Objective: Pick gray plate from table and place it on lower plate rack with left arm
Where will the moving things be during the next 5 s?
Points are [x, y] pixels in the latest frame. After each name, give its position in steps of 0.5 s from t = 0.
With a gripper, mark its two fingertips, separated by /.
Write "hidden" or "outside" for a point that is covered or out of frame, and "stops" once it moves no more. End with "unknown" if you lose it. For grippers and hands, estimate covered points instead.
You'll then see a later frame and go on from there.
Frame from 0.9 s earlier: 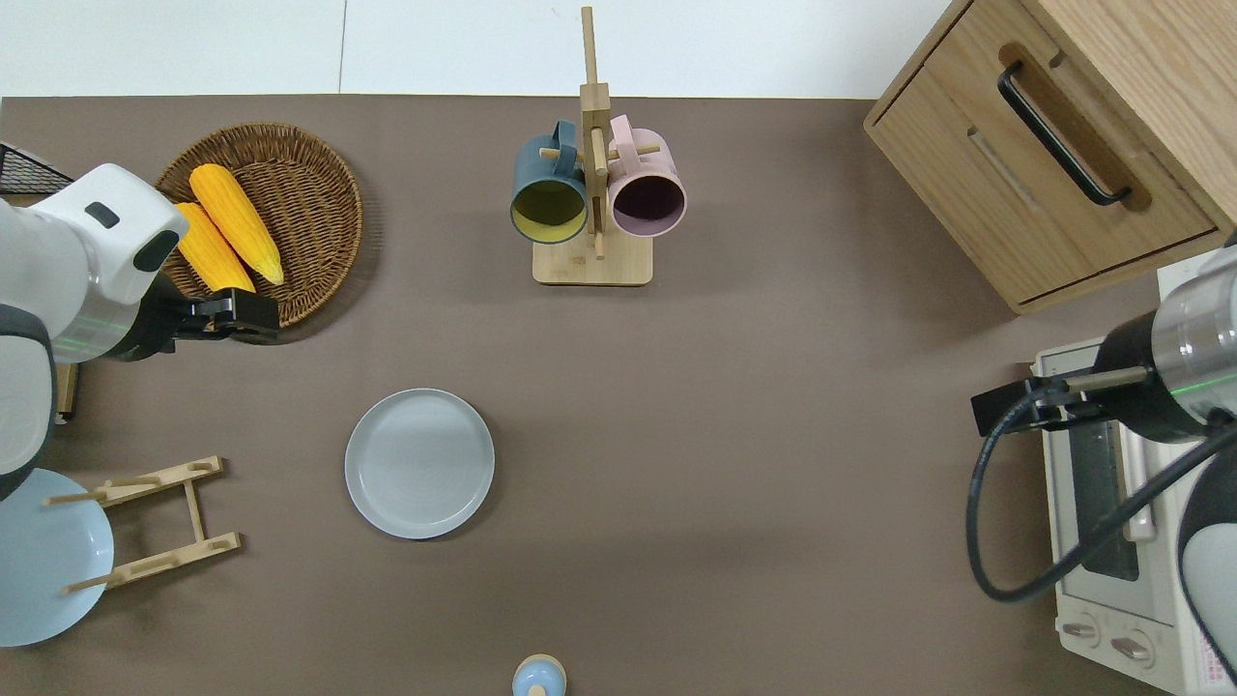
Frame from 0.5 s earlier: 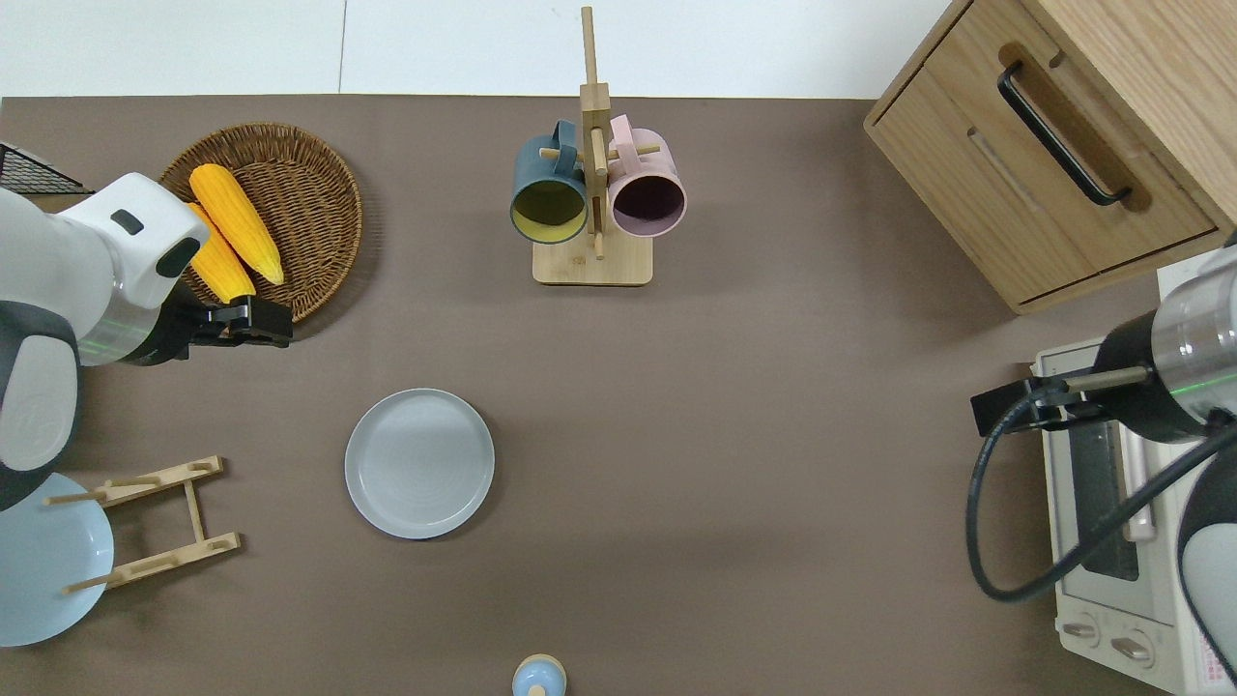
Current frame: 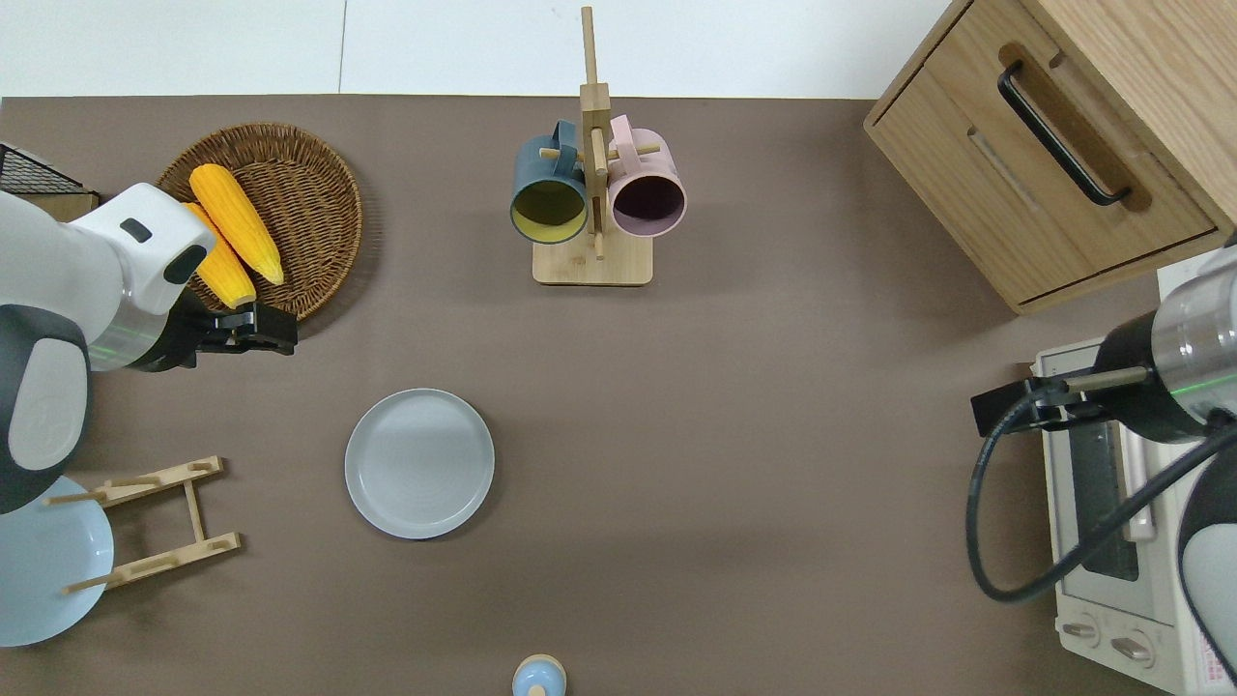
gray plate: [419, 462] [419, 462] [419, 462] [419, 462] [417, 462] [412, 461] [400, 452] [318, 440] [196, 492] [108, 526] [101, 523]
left gripper: [298, 321]/[294, 344] [325, 357]/[321, 379] [348, 422]/[346, 440] [370, 465]/[366, 482] [374, 473]/[370, 488] [365, 464]/[361, 476] [347, 448]/[343, 458] [260, 429]/[256, 439] [164, 458]/[160, 467] [103, 481]/[100, 491] [86, 478]/[84, 486]

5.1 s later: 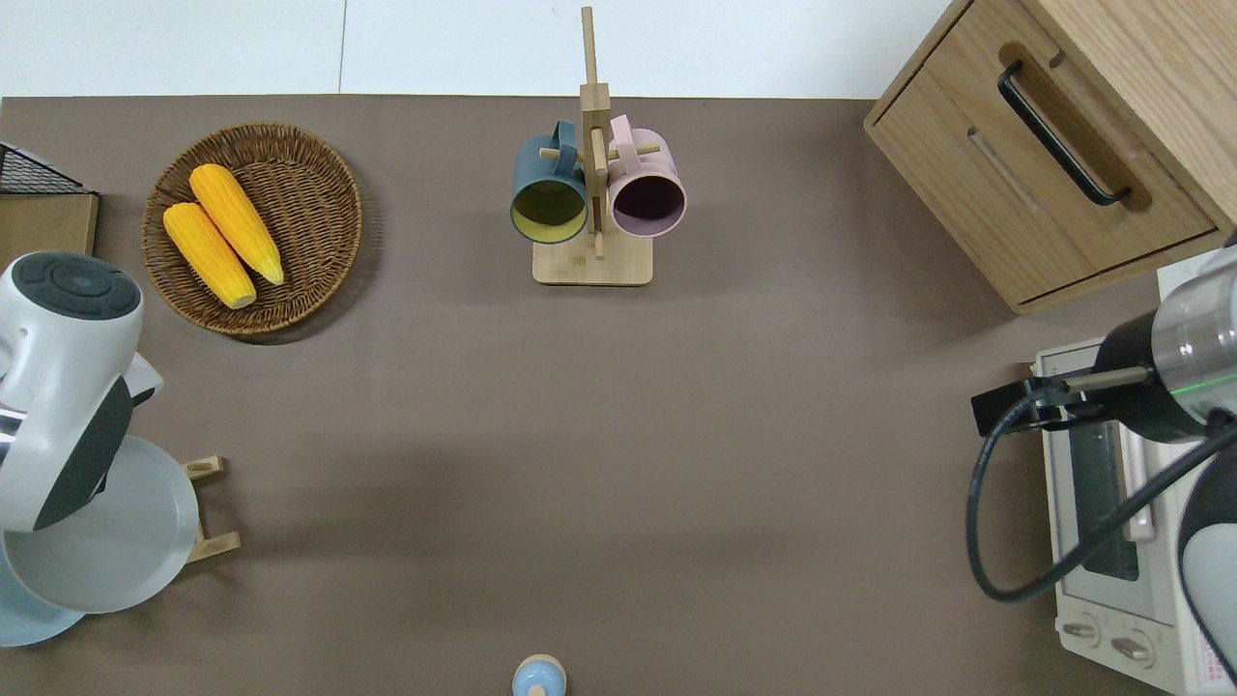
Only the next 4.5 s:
gray plate: [99, 522] [100, 523] [118, 543] [119, 547] [109, 543] [121, 537] [132, 532] stops
left gripper: [81, 478]/[79, 485] [76, 480]/[73, 488] [50, 520]/[43, 528] [49, 526]/[39, 534] [42, 521]/[31, 528] [60, 512]/[44, 518] [78, 504]/[58, 508] [143, 465]/[124, 474] [238, 405]/[225, 422] [315, 358]/[305, 381]

